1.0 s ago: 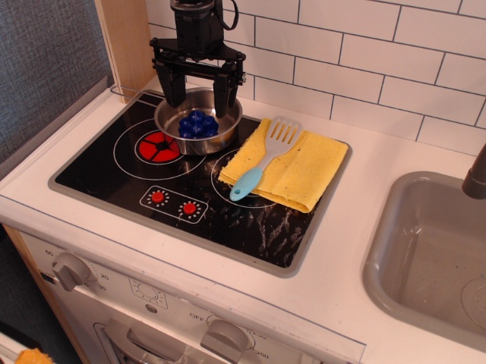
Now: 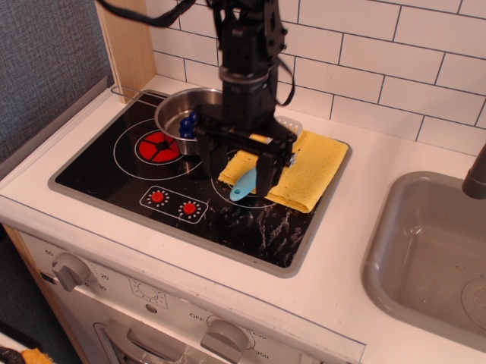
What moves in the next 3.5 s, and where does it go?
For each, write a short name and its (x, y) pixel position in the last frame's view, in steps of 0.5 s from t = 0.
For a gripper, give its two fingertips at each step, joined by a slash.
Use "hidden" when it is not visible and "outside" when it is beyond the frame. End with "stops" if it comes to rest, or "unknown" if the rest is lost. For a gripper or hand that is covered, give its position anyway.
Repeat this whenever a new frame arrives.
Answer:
grey slotted spatula with blue handle: (267, 156) (267, 156) (266, 156) (262, 133) (181, 112) (107, 133) (111, 143) (113, 143)
black robot gripper: (213, 177)/(264, 196) (216, 194)/(258, 209) (220, 205)/(248, 213) (216, 184)/(240, 192) (137, 168)/(163, 174) (66, 183)/(88, 189) (65, 184)/(90, 193) (57, 184)/(102, 196)

